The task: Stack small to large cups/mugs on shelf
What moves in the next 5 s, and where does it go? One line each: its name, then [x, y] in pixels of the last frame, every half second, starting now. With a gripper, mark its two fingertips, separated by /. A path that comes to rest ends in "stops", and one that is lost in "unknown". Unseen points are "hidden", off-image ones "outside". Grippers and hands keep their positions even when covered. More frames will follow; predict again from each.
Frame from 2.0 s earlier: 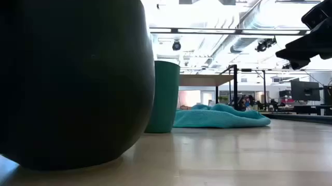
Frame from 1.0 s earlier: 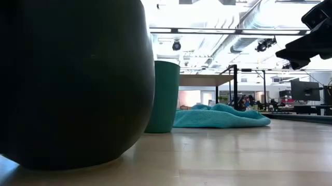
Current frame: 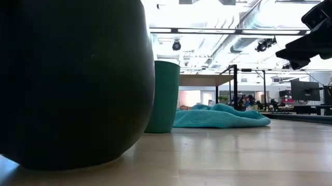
robot's left gripper: outside outside outside [76, 14]/[71, 11] [73, 14]/[67, 11] [71, 14]/[65, 11] [77, 11]/[72, 8] [77, 12]/[72, 8] [77, 12]/[72, 8] [77, 13]/[72, 10] [77, 4]/outside
robot's right gripper: [285, 48]/[276, 54] [285, 48]/[276, 54] [285, 48]/[276, 54] [285, 48]/[276, 54] [285, 49]/[276, 53] [281, 35]/[272, 41] [268, 41]/[261, 47] [265, 46]/[258, 52] [262, 49]/[256, 53] stops

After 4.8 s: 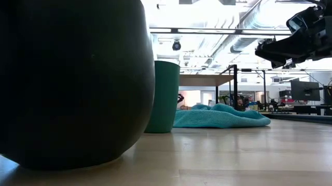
robot's left gripper: [77, 12]/[72, 9] outside outside outside outside outside outside outside outside [110, 5]/outside [131, 10]/[130, 4]
robot's right gripper: [262, 49]/[255, 53] [261, 42]/[255, 47] [260, 34]/[255, 45] [254, 40]/[251, 50] [262, 7]/[256, 19] outside outside outside/[219, 10] [205, 11]/[205, 25] [198, 18]/[198, 29] [220, 10]/[219, 18]

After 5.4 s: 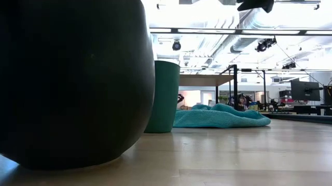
robot's left gripper: [134, 22]/[134, 17] [152, 31]/[152, 26] [164, 33]/[164, 28] [160, 39]/[161, 35] [161, 49]/[163, 46] [165, 47]/[166, 44] [165, 61]/[165, 59] [168, 63]/[168, 61] [171, 59]/[171, 57] [167, 64]/[167, 63] [165, 67]/[165, 65]
robot's right gripper: [237, 2]/[237, 9] [243, 9]/[243, 15] [245, 8]/[245, 14] [246, 8]/[246, 14] stops

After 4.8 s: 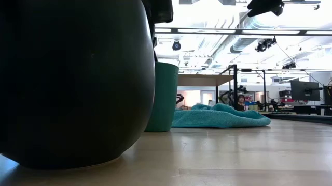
green plastic cup: [155, 97] [155, 97] [155, 97] [156, 97] [156, 97] [157, 97] [164, 62] [160, 44] [152, 43] [143, 48] hidden
robot's left gripper: [165, 66]/[165, 65] [165, 66]/[165, 65] [165, 66]/[165, 64] [165, 69]/[165, 68] [165, 69]/[165, 68] [165, 68]/[165, 68] [170, 41]/[170, 41] [164, 25]/[164, 25] [152, 30]/[152, 30] [142, 34]/[142, 34] [138, 39]/[138, 39]

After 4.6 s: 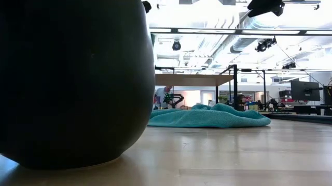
robot's left gripper: [141, 36]/[141, 36] [138, 40]/[138, 40] [137, 47]/[137, 47] [139, 48]/[139, 48] [139, 50]/[139, 50] [141, 50]/[141, 50] [140, 50]/[141, 50] [139, 51]/[142, 49] [139, 51]/[142, 49] [138, 47]/[141, 45] [140, 23]/[144, 21]
robot's right gripper: [248, 10]/[248, 16] [246, 12]/[247, 18] [242, 18]/[243, 24] stops

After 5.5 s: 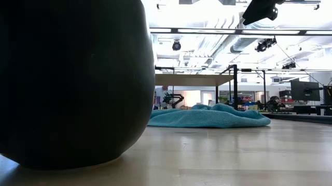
robot's left gripper: [137, 21]/[140, 19] [133, 17]/[136, 14] outside outside outside outside [92, 2]/outside [86, 21]/[80, 13] [86, 37]/[81, 30] [86, 44]/[81, 37] [88, 45]/[84, 40]

